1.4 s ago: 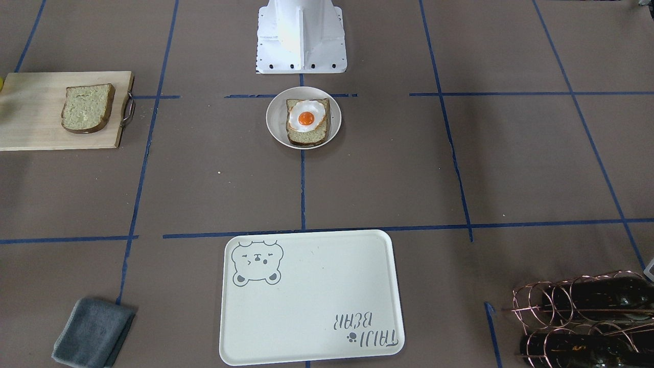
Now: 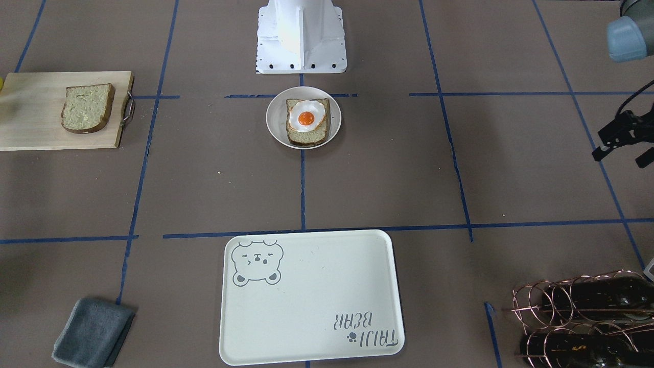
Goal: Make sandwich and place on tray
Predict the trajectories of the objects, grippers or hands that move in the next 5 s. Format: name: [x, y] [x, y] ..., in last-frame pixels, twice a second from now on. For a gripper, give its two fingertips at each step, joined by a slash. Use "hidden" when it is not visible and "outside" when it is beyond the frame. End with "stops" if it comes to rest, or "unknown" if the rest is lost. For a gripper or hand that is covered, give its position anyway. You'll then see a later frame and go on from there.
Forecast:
plain bread slice: [88, 108] [88, 108] [88, 108] [88, 108] [88, 108] [88, 108] [87, 108] [86, 108] [85, 107] [91, 106] [102, 106]
robot's left gripper: [639, 164]/[598, 158] [530, 155]/[493, 150] [442, 141]/[408, 138] [416, 134]/[382, 132] stops
robot's right gripper: outside outside [24, 147]/outside [64, 127]/[29, 130] [63, 105]/[29, 109] [66, 103]/[39, 107] [73, 110]/[48, 114] [77, 108]/[53, 113] [73, 110]/[63, 112] [72, 110]/[69, 110] [76, 102]/[73, 103]

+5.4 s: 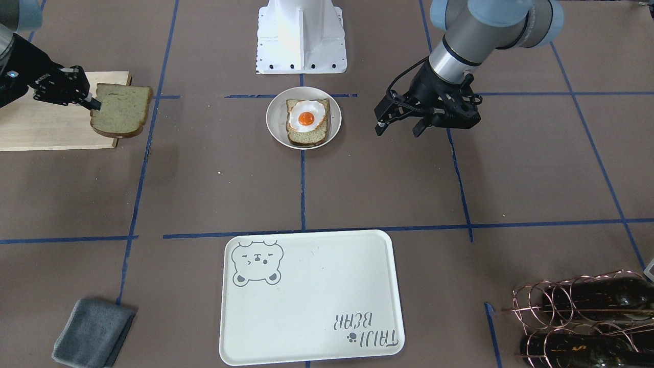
plain bread slice: [121, 109] [187, 110] [253, 112] [305, 113] stops
robot's left gripper: [413, 134]/[379, 132] [414, 135]/[380, 134] [416, 136]/[382, 135] [417, 138]/[383, 137] [417, 138]/[383, 137] [413, 139]/[380, 138] [392, 131]/[361, 129] [369, 123]/[346, 123] [356, 121]/[337, 120] [351, 119]/[336, 118] [345, 115]/[334, 115]
robot's right gripper: [100, 108]/[98, 109] [185, 119]/[183, 120] [265, 112]/[263, 113] [288, 113]/[286, 114] [289, 117]/[286, 118] [297, 108]/[271, 117] [273, 114]/[238, 119] [249, 117]/[212, 121] stops

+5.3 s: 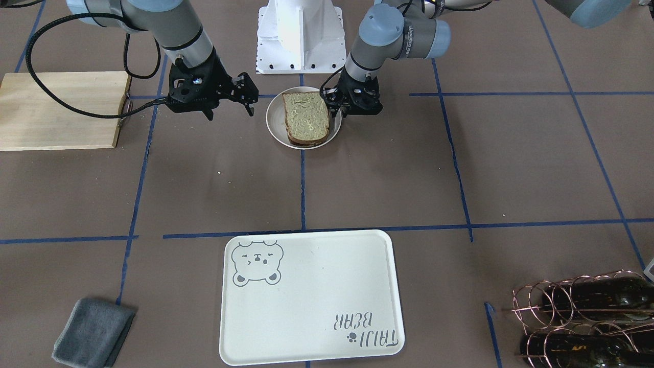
plain bread slice: [307, 116] [302, 116] [298, 116] [296, 119] [303, 133] [318, 164] [317, 214] [315, 263] [314, 289] stops
round white plate: [304, 118] [300, 118] [296, 118] [295, 120] [300, 135] [313, 166] [311, 216] [310, 265] [309, 291] stops
bread slice with egg topping: [308, 122] [304, 122] [300, 122] [299, 123] [305, 138] [318, 169] [317, 218] [315, 266] [314, 291] stops
robot's left gripper: [343, 115]/[333, 114] [338, 114]/[332, 114] [333, 113]/[332, 113] [328, 111]/[327, 111] [337, 121]/[336, 121] [349, 148]/[348, 148] [342, 194]/[340, 194] [337, 236]/[336, 237] [334, 253]/[333, 254] [335, 253]/[333, 255] [362, 227]/[356, 231]
robot's right gripper: [251, 115]/[214, 118] [251, 115]/[213, 118] [245, 117]/[208, 121] [215, 122]/[176, 127] [174, 124]/[133, 130] [128, 132]/[85, 140] [96, 140]/[51, 149] [65, 141]/[18, 150] [60, 141]/[12, 150] stops

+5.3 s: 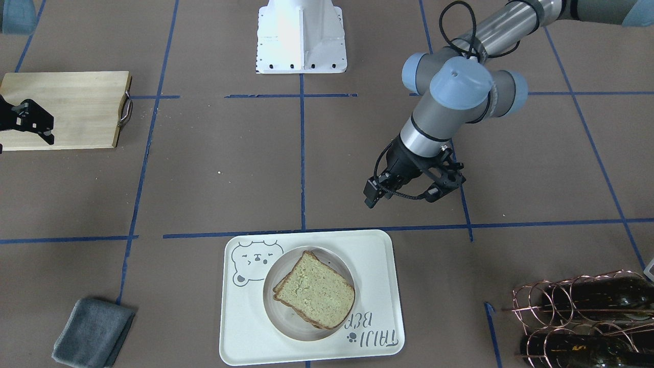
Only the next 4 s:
robot's left gripper: [385, 197]/[369, 205] [460, 161]/[423, 166] [585, 158]/[539, 157] outside/[649, 136] outside stops
robot's right gripper: [51, 141]/[3, 150] outside outside outside outside stops

